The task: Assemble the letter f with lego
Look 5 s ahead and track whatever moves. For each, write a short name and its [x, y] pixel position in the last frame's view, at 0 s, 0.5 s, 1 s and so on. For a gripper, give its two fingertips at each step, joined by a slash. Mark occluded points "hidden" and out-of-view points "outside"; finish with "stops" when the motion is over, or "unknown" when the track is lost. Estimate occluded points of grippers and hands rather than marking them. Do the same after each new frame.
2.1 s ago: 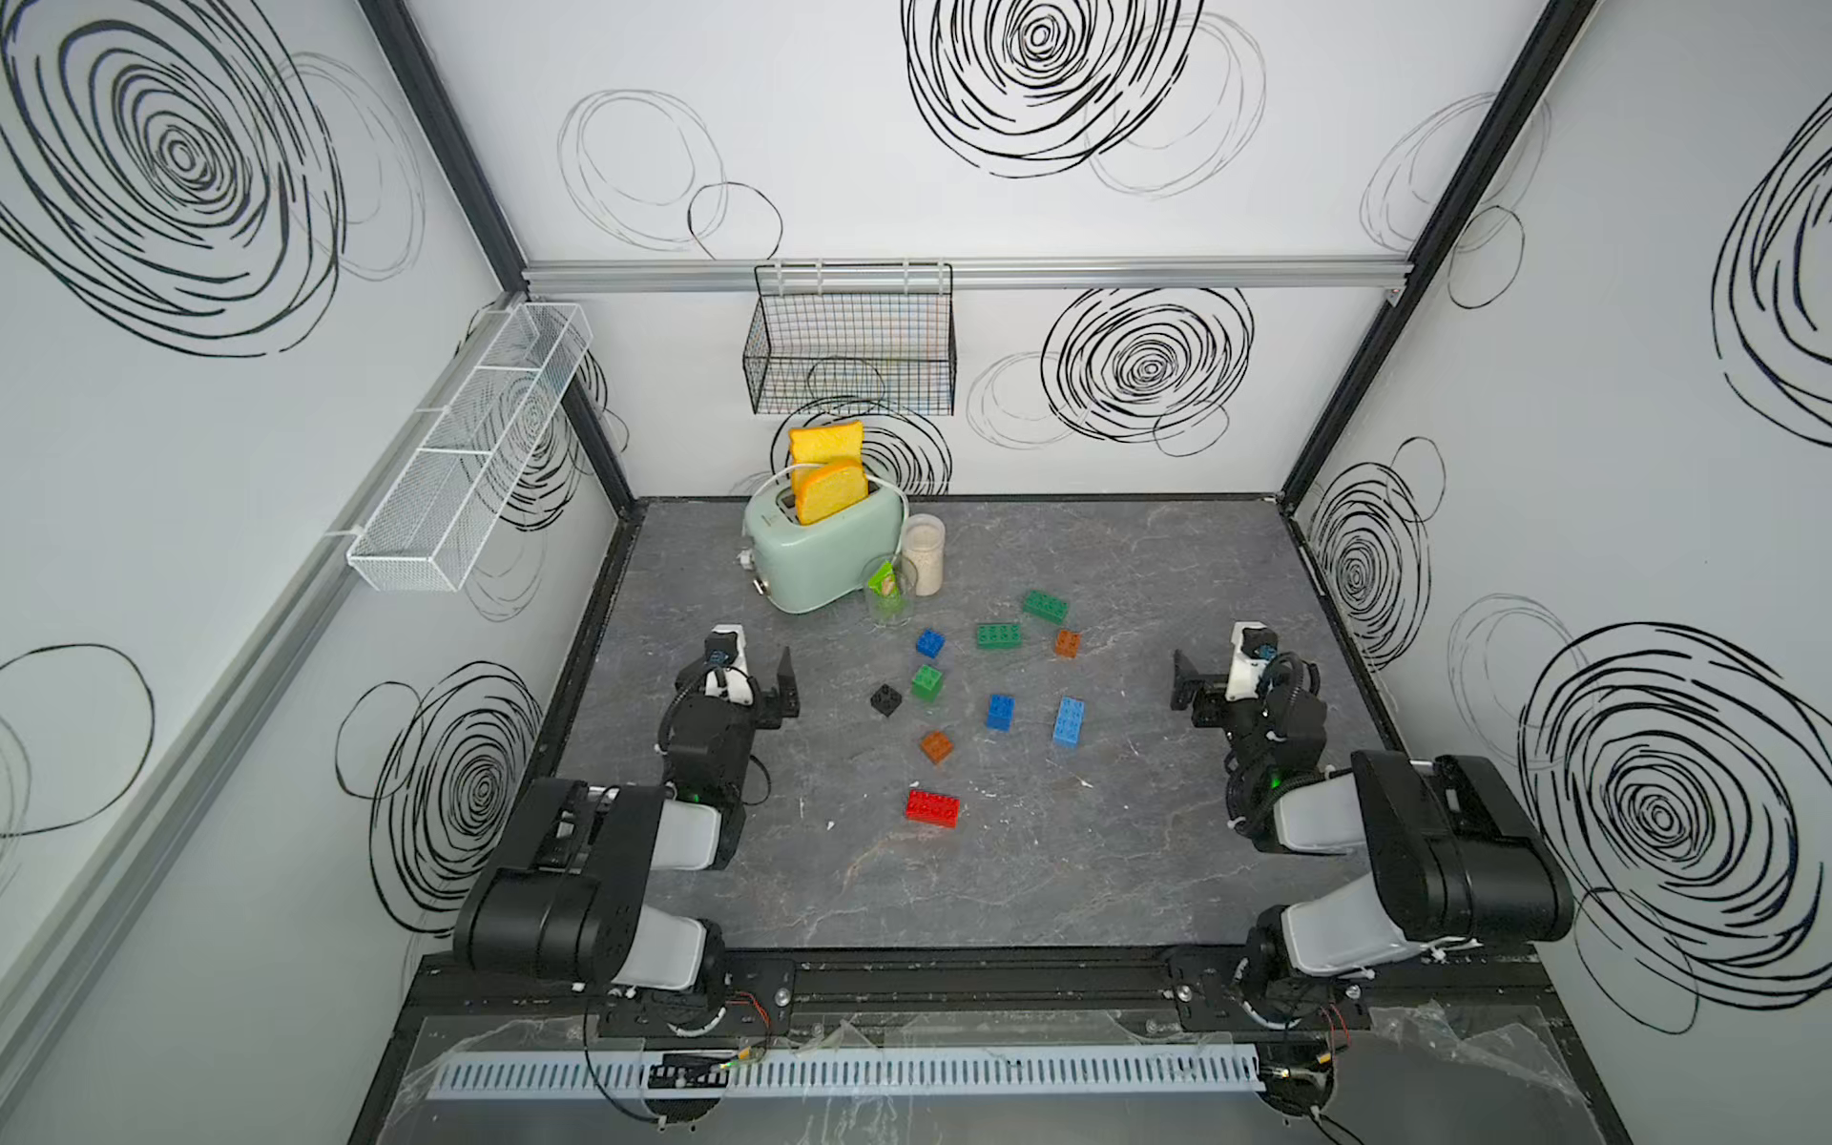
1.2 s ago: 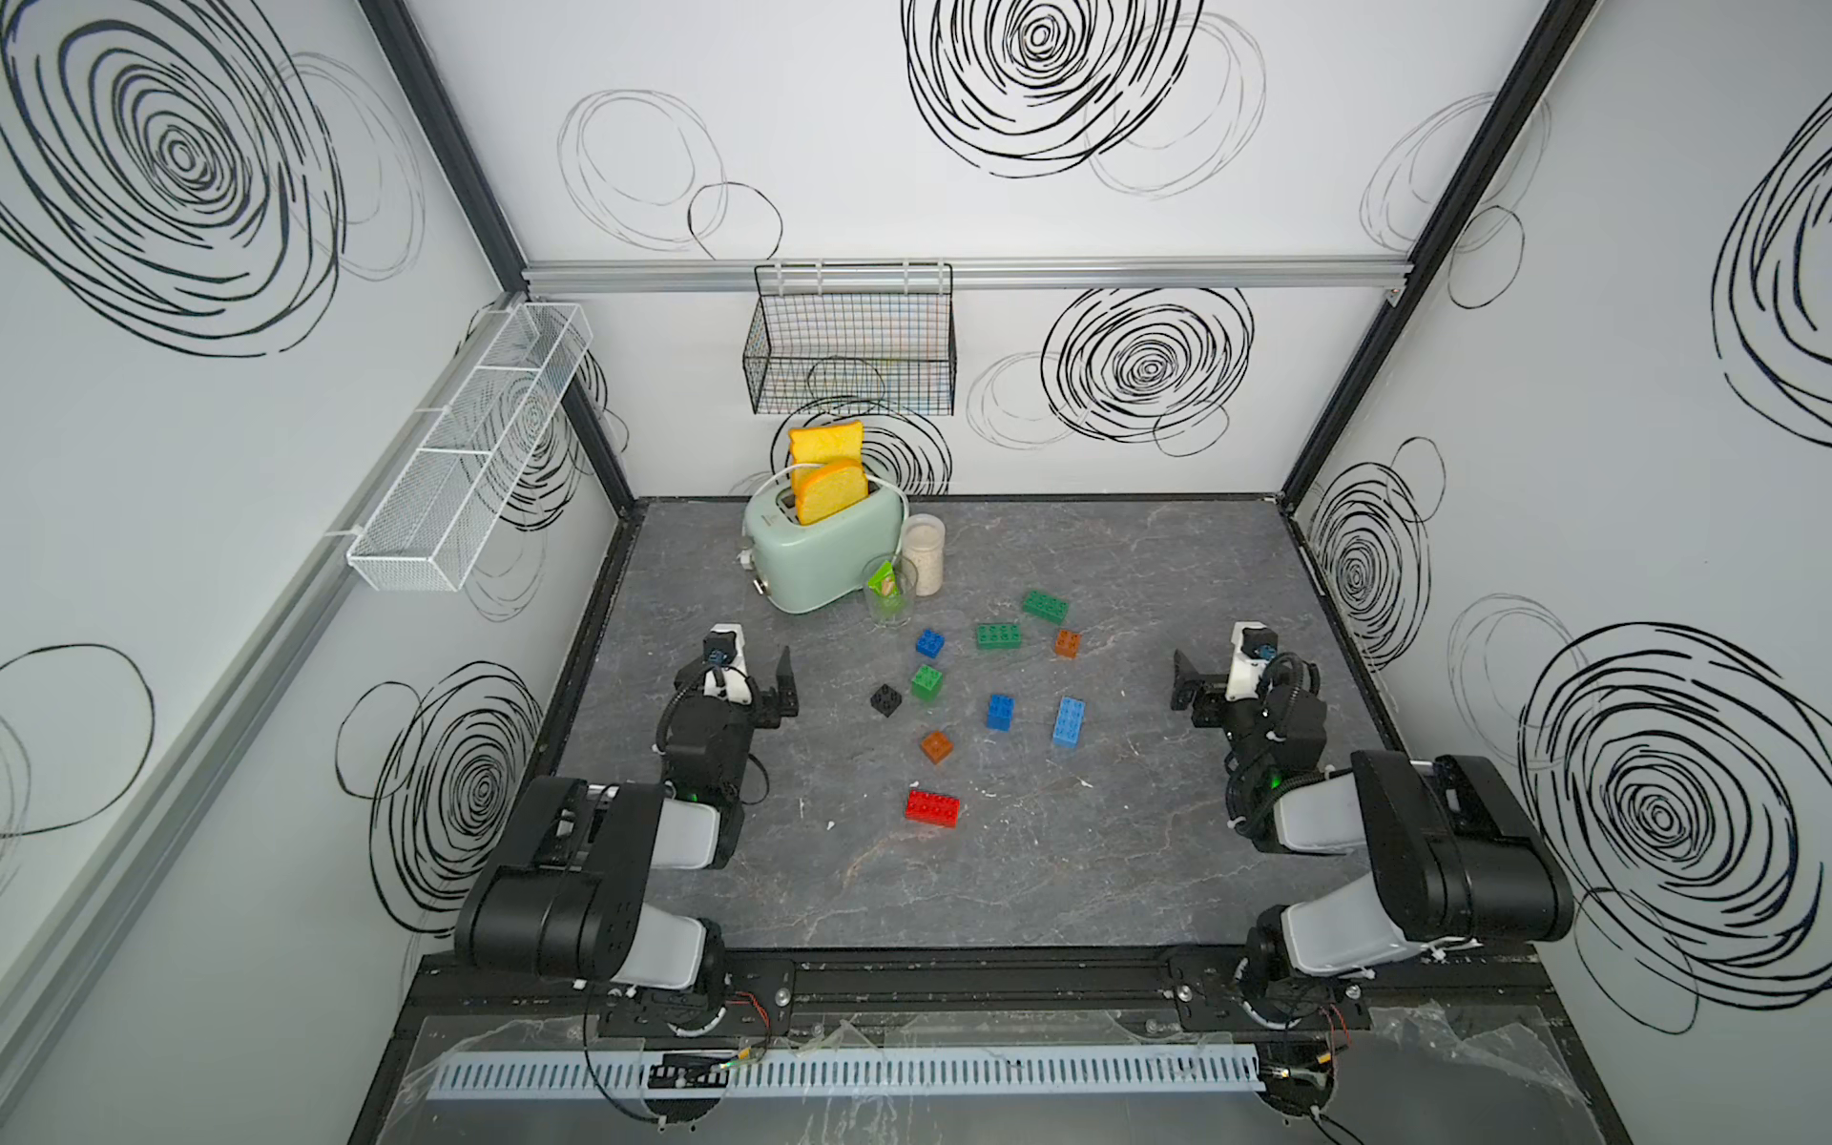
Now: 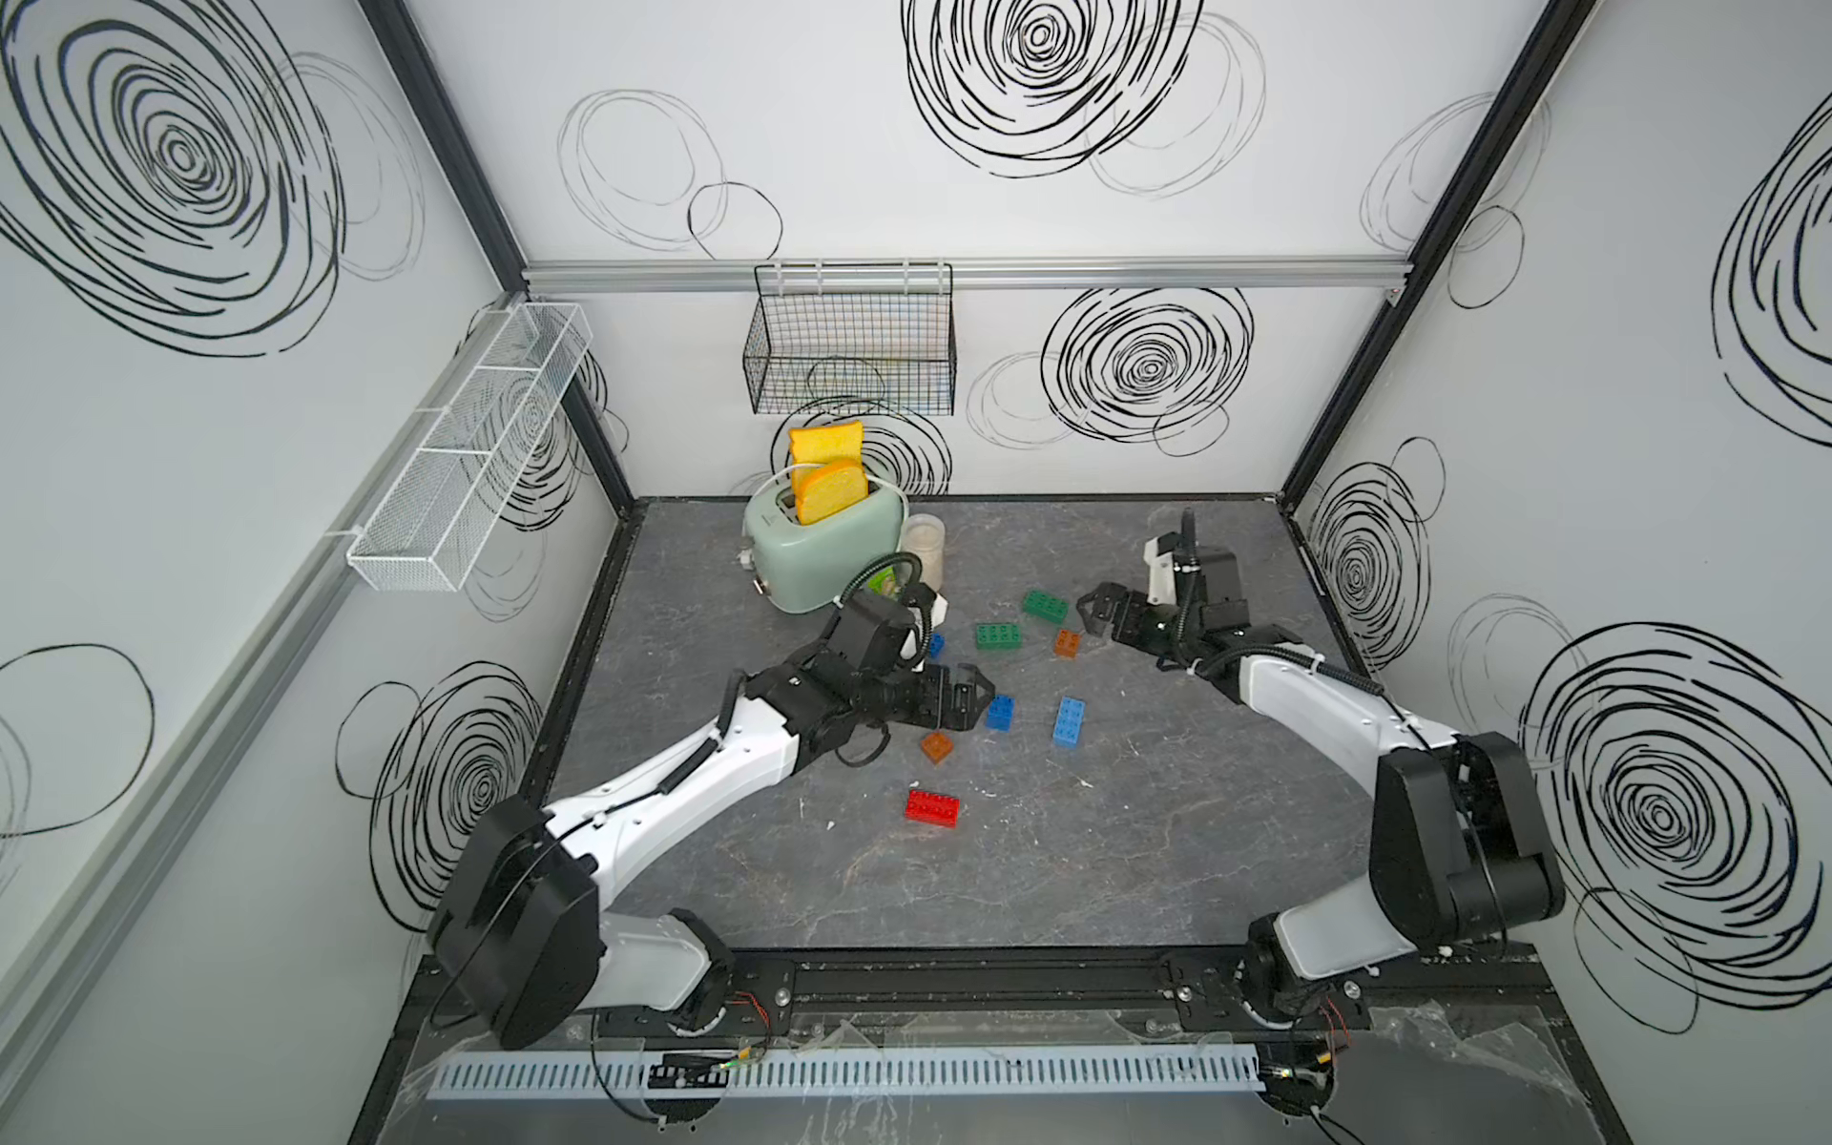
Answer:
left gripper: [990, 684]/[979, 718] [1035, 684]/[1007, 724] [1041, 683]/[997, 741] [1028, 673]/[983, 730] [1031, 657]/[985, 714] [1013, 641]/[971, 688] [962, 633]/[936, 660] [921, 661]/[901, 686] [916, 677]/[896, 700] stops
right gripper: [1082, 598]/[1088, 627] [1058, 661]/[1075, 684] [1055, 681]/[1077, 700] [1061, 688]/[1081, 706] [1064, 696]/[1086, 711] [1052, 712]/[1079, 728] [1013, 740]/[1050, 751] [1011, 740]/[1046, 759] [1040, 712]/[1056, 737] [1023, 726]/[1040, 754] [1025, 727]/[1039, 756]

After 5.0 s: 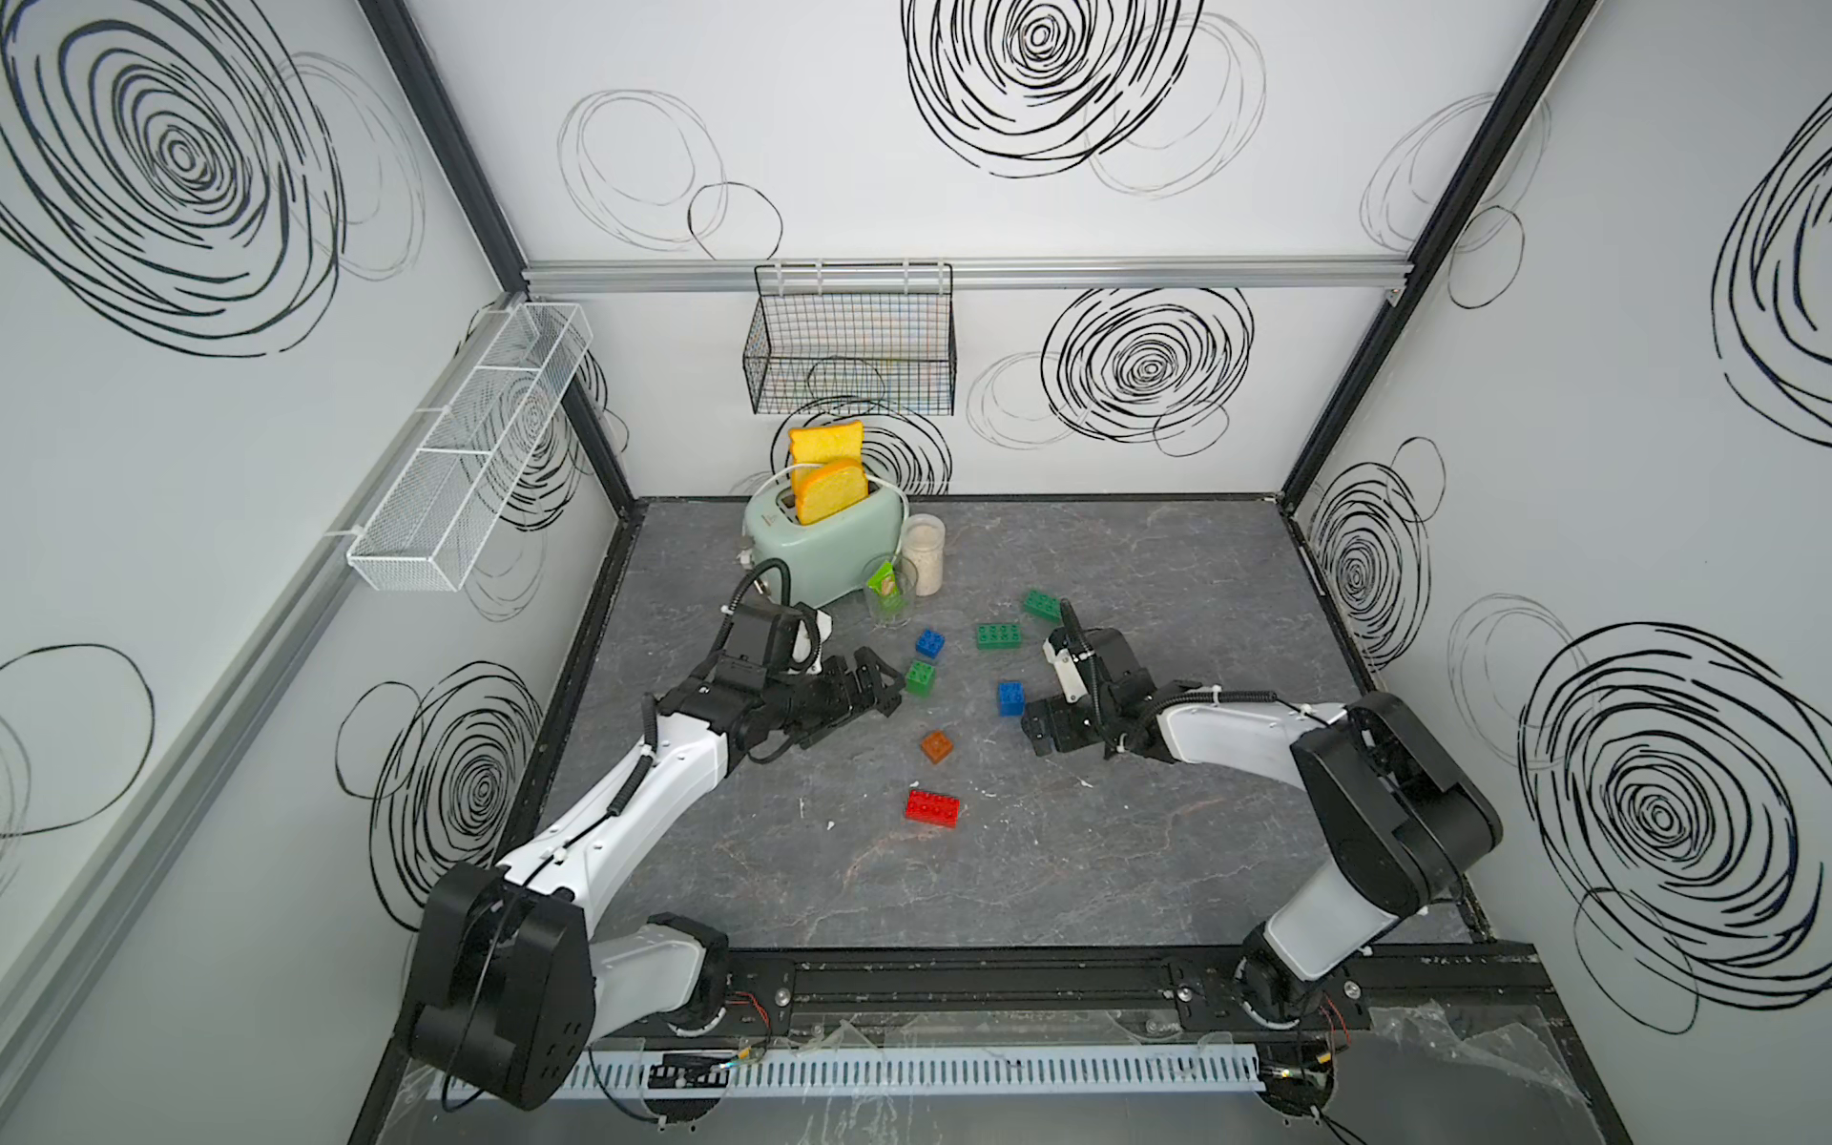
left gripper: [902, 678]/[882, 704] [895, 678]/[875, 701] [896, 701]/[877, 723] [898, 728]/[881, 749] stops
right gripper: [1025, 727]/[1039, 756] [1028, 731]/[1044, 757] [1023, 713]/[1039, 739] [1002, 696]/[1018, 721] [982, 697]/[996, 720] stops

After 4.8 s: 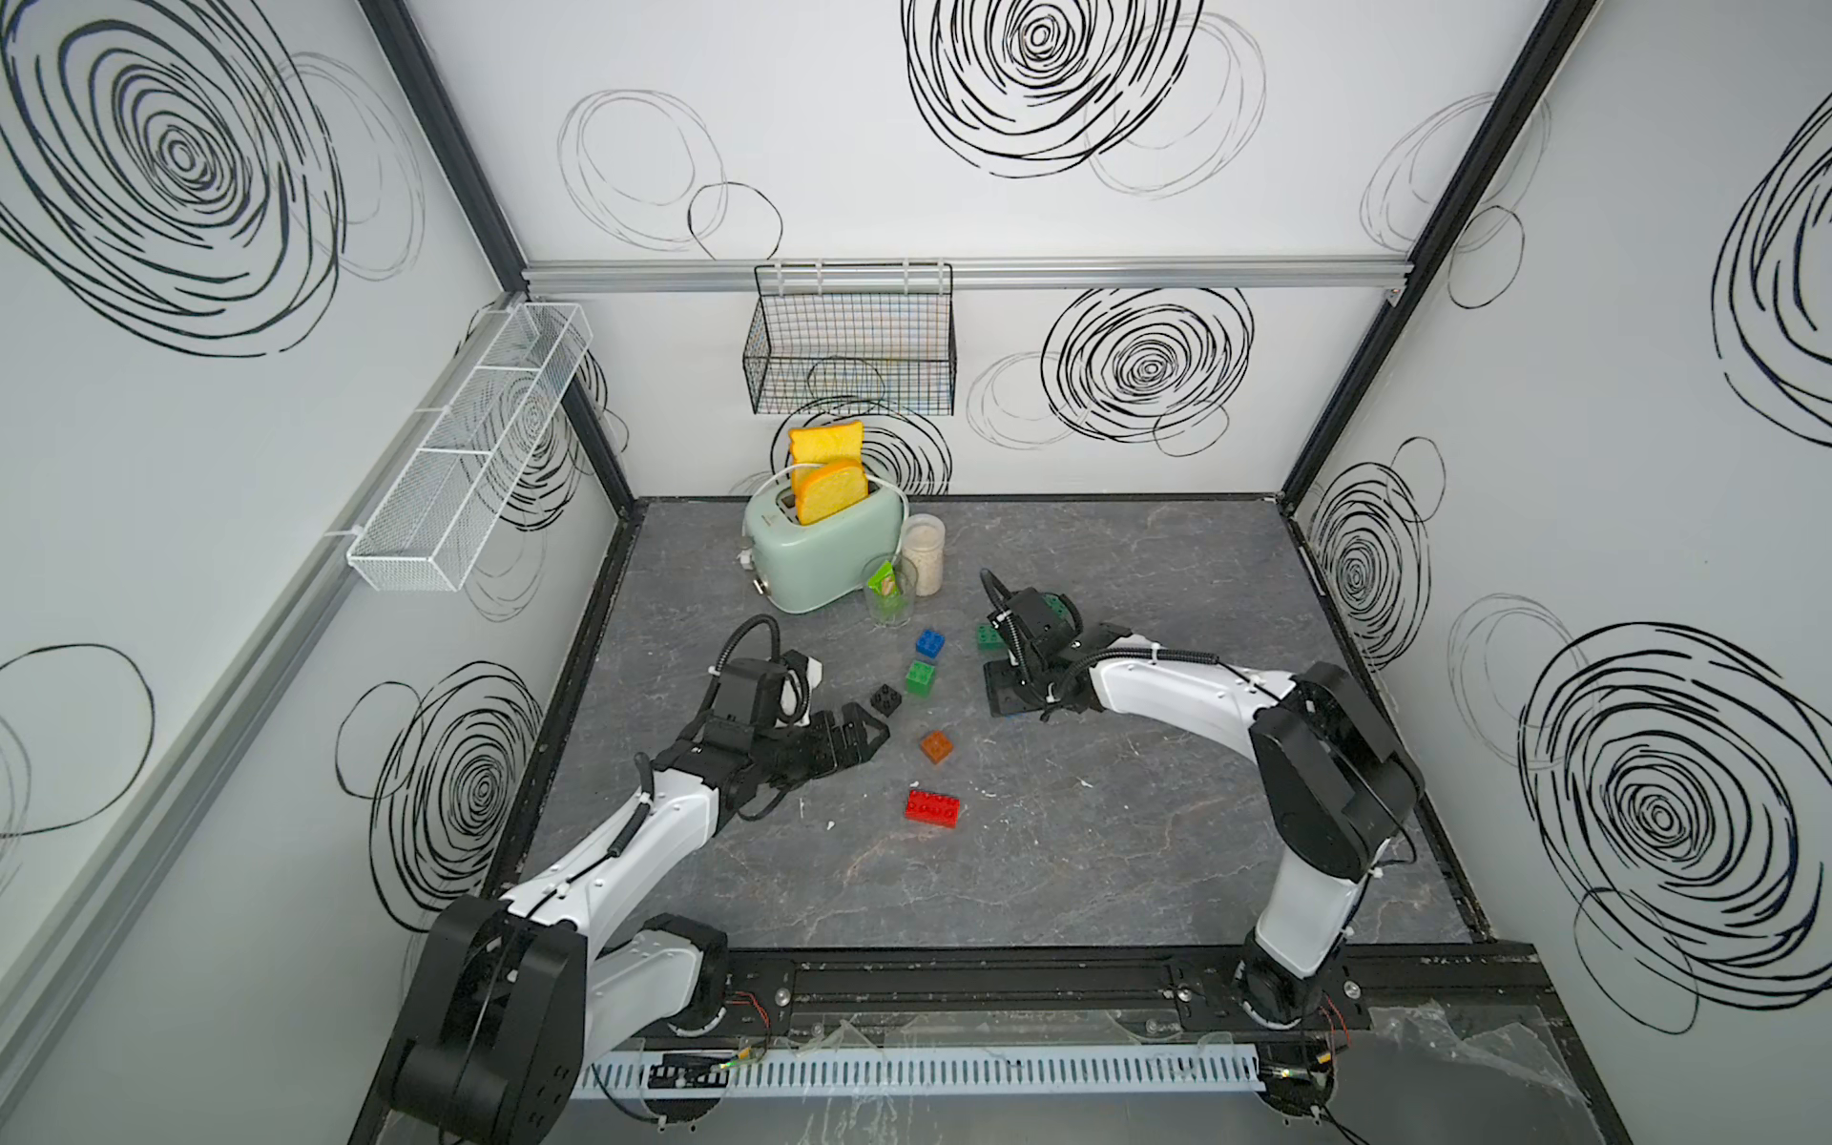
right gripper: [985, 690]/[996, 716] [991, 690]/[1002, 713] [993, 693]/[1008, 716] [993, 693]/[1008, 715] [996, 690]/[1011, 713] [1003, 698]/[1015, 723] [1010, 716]/[1019, 741] [1008, 716]/[1017, 752] [1057, 641]/[1081, 656] stops

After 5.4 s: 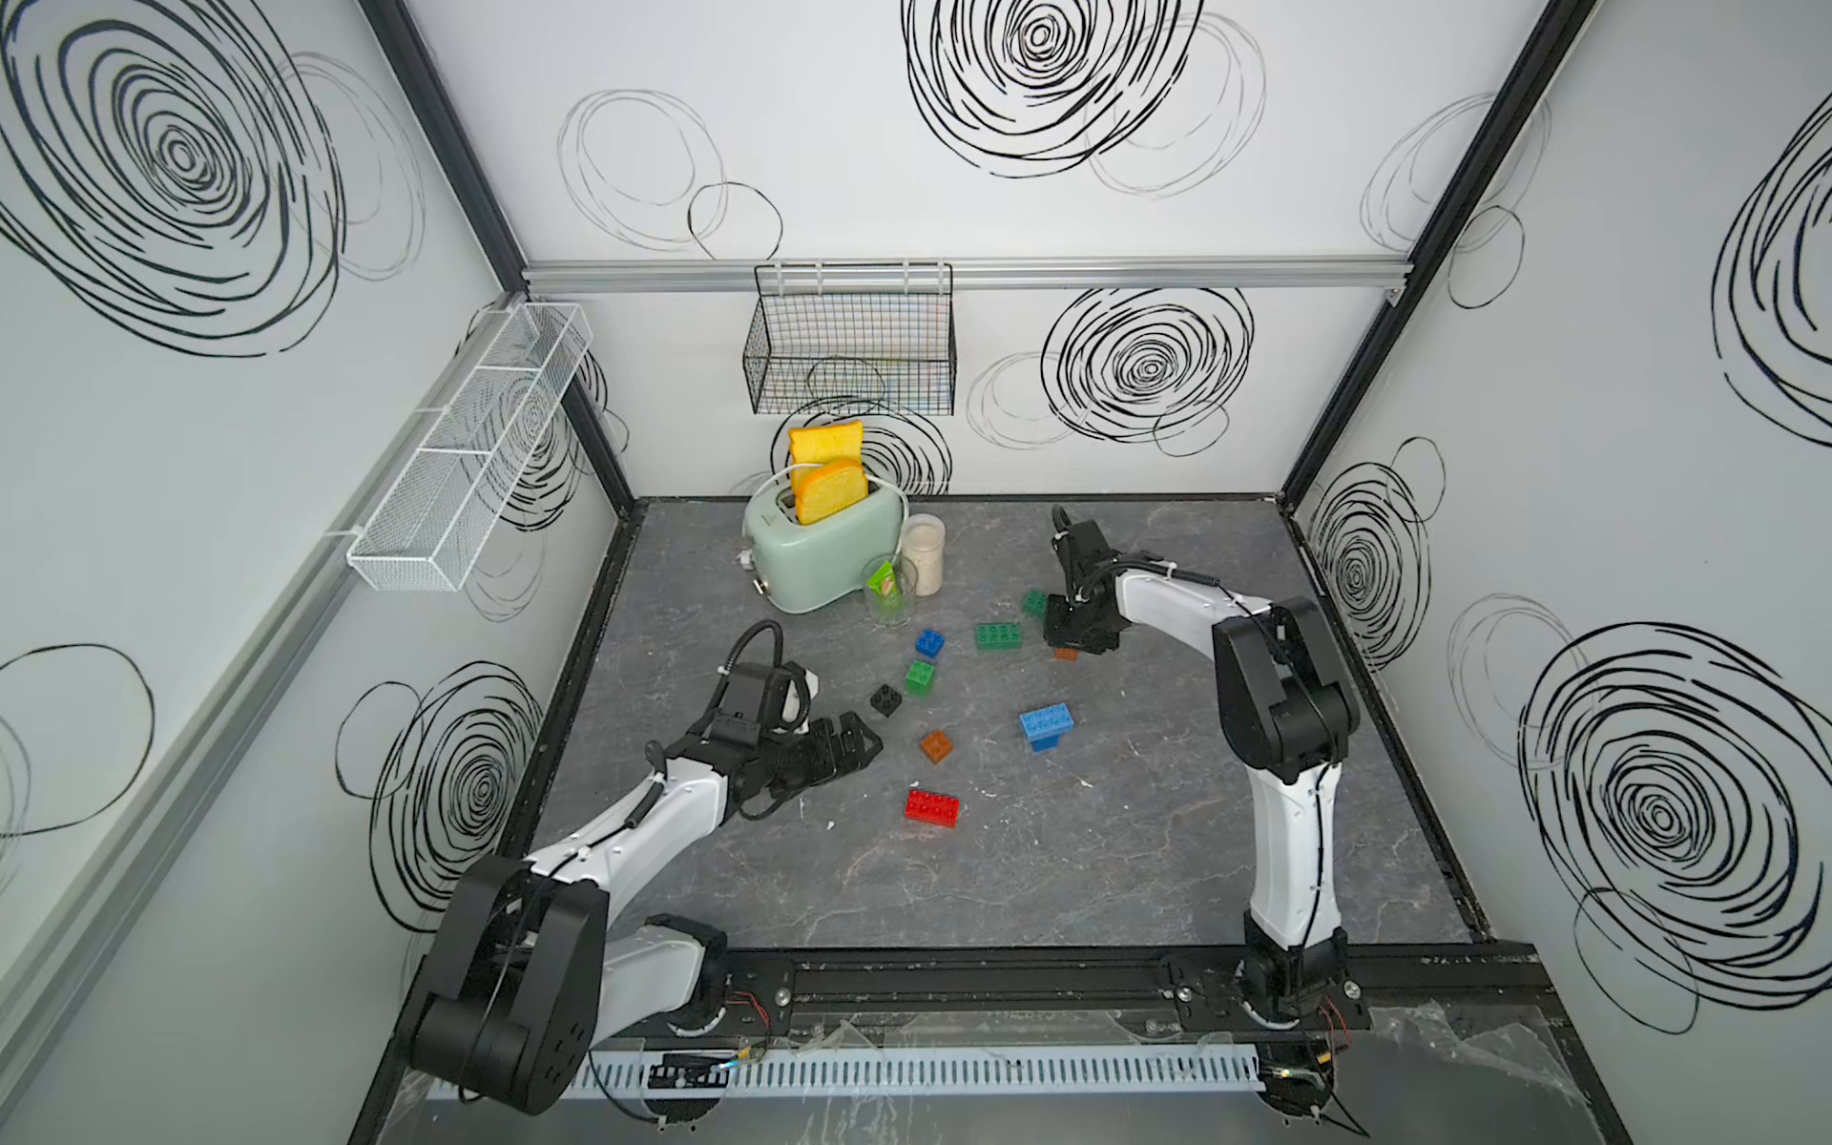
small orange lego brick: [1065, 647] hidden hidden hidden hidden hidden hidden [1048, 713] [1048, 715] [1045, 718] hidden
left gripper: [882, 744]/[865, 764] [970, 753]/[950, 773] [992, 751]/[972, 768] [1008, 750]/[988, 764] [1007, 749]/[987, 763] stops
right gripper: [1050, 641]/[1079, 650] [1045, 627]/[1065, 641] [1038, 675]/[1060, 689] [1033, 710]/[1056, 724] stops

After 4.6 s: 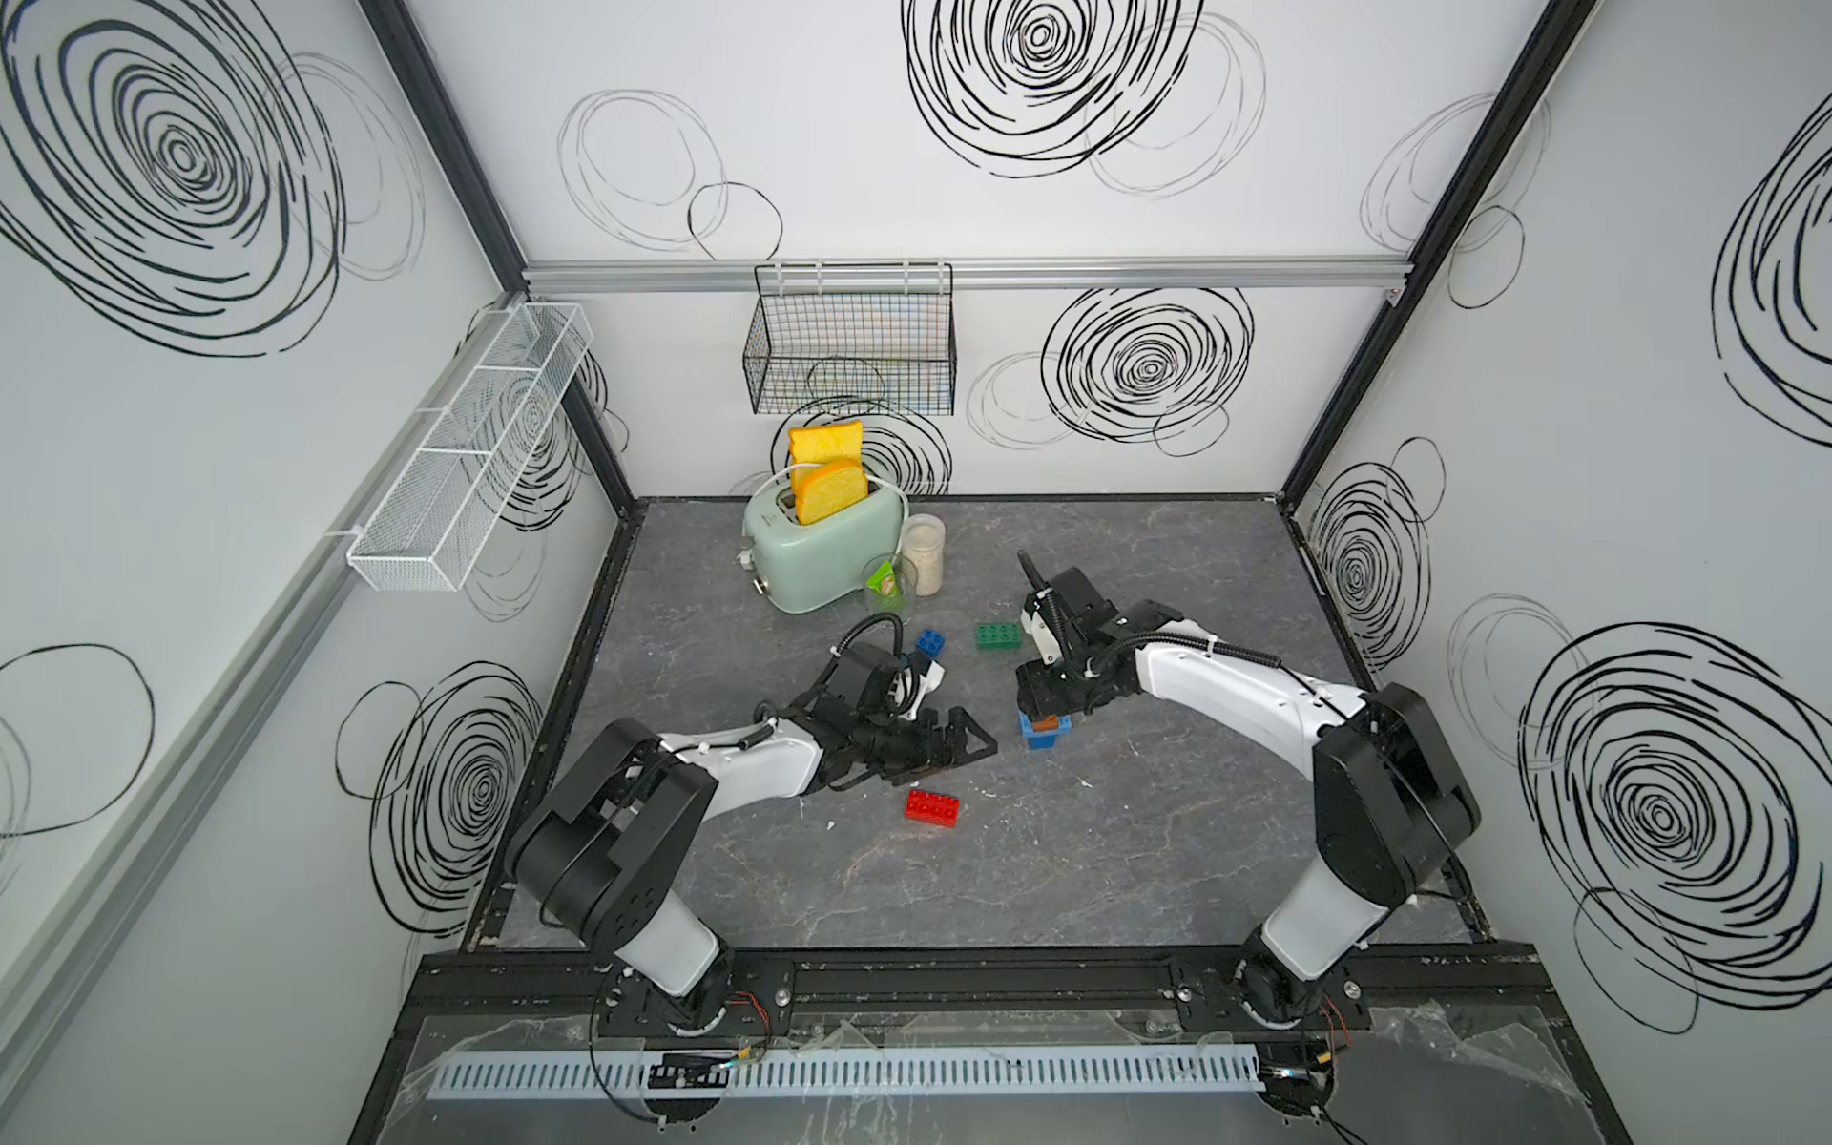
small orange lego brick: [1045, 718] hidden hidden [1100, 810] [1105, 813] hidden hidden [1091, 810] [1091, 810] hidden [1047, 710]
left gripper: [996, 744]/[976, 761] [993, 744]/[973, 760] [987, 743]/[967, 757] [977, 743]/[958, 759] [969, 744]/[951, 764] [965, 743]/[945, 763] [960, 738]/[939, 758] [955, 736]/[935, 756] [961, 737]/[941, 756] [979, 741]/[959, 756] [1004, 732]/[983, 746]
right gripper: [1025, 710]/[1059, 713] [1027, 715]/[1054, 722] [1029, 718]/[1050, 728] [1045, 744]/[1065, 757] [1073, 801]/[1098, 812] [1079, 823]/[1112, 828] [1070, 806]/[1110, 815] [1069, 799]/[1108, 810] [1069, 777]/[1099, 785] [1050, 707]/[1076, 716] [1033, 706]/[1061, 709]

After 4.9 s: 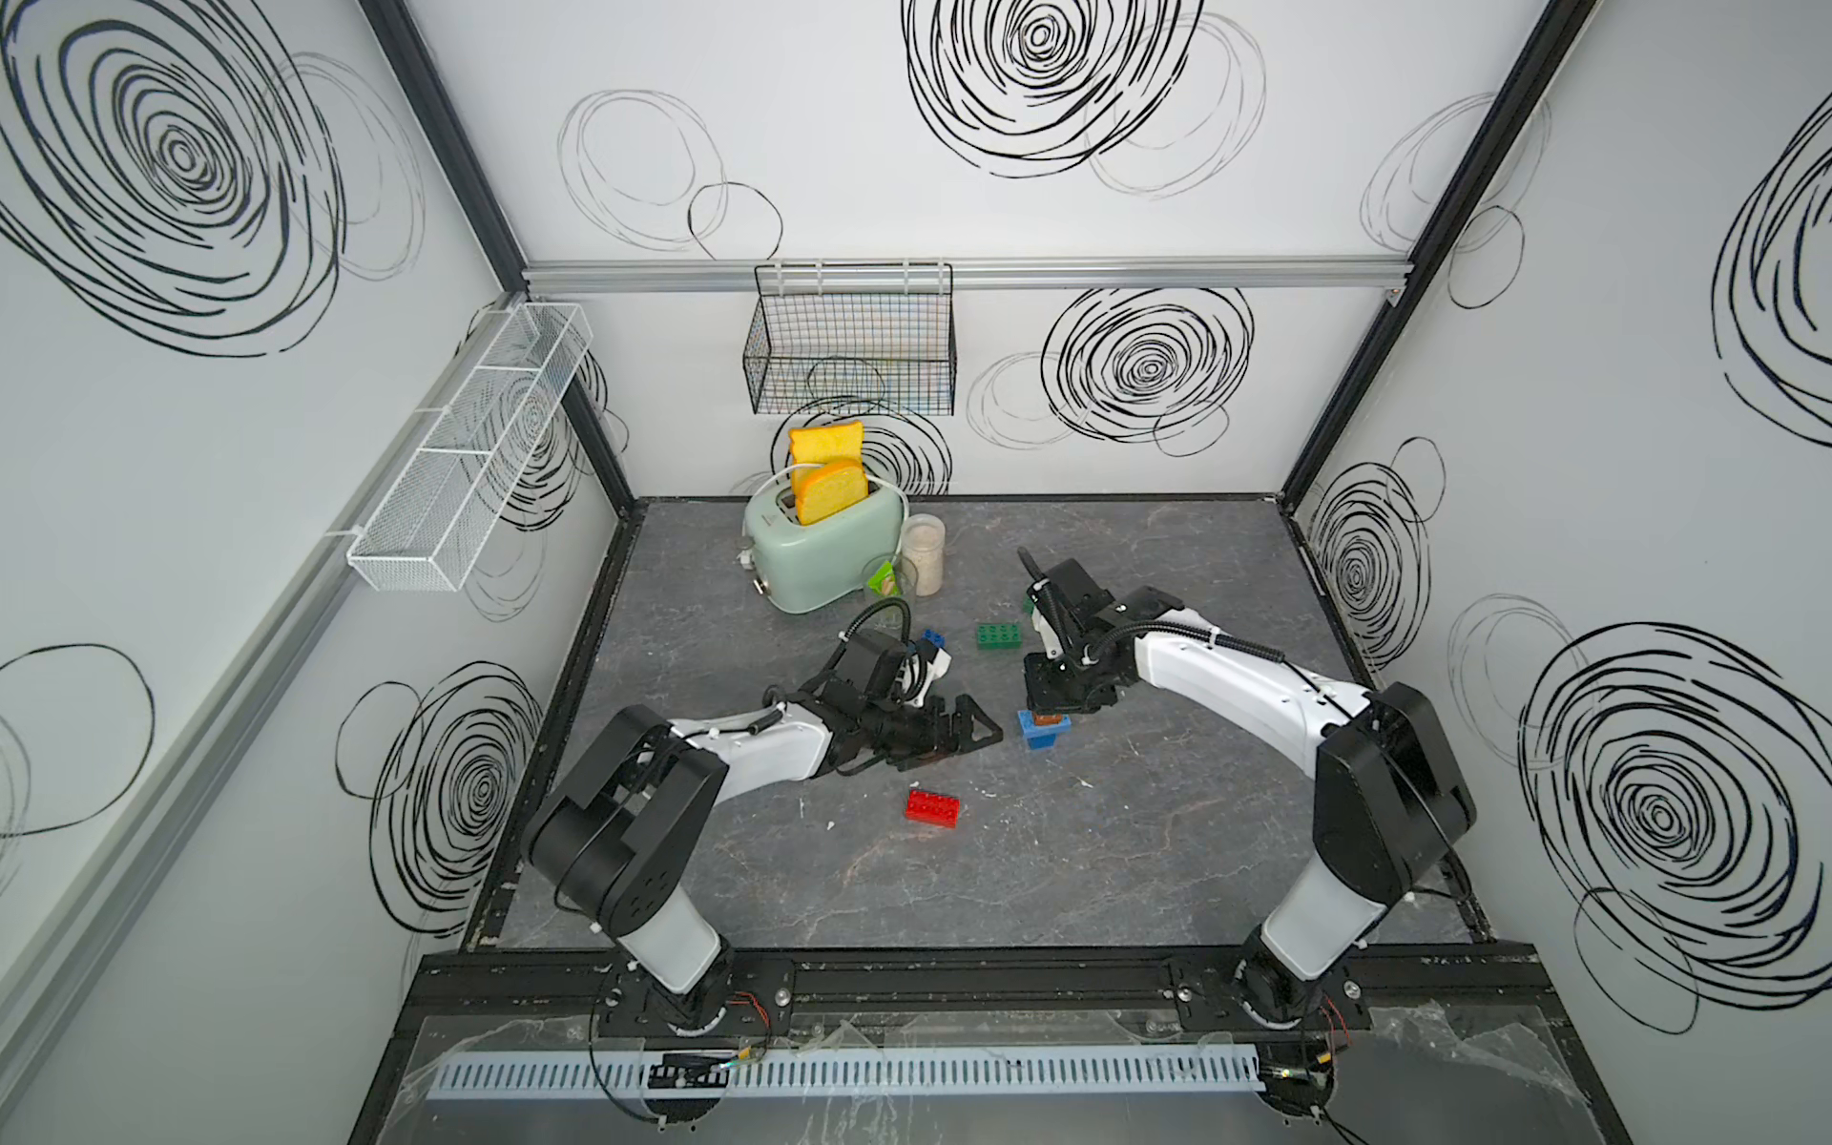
left gripper: [1002, 733]/[982, 747] [1011, 727]/[990, 741] [1009, 727]/[989, 741] [1008, 727]/[988, 741] [1001, 722]/[981, 738] [988, 715]/[968, 732] [959, 713]/[940, 730] [930, 710]/[913, 728] [920, 714]/[903, 732] [906, 703]/[887, 722] [874, 703]/[856, 723]
right gripper: [1033, 707]/[1062, 710] [1030, 704]/[1059, 707] [1032, 707]/[1060, 709] [1033, 709]/[1062, 712] [1032, 712]/[1061, 718] [1029, 714]/[1058, 722] [1022, 704]/[1052, 710] [1015, 695]/[1046, 698] [1011, 697]/[1045, 698] [987, 686]/[1019, 681] [931, 732]/[956, 747]

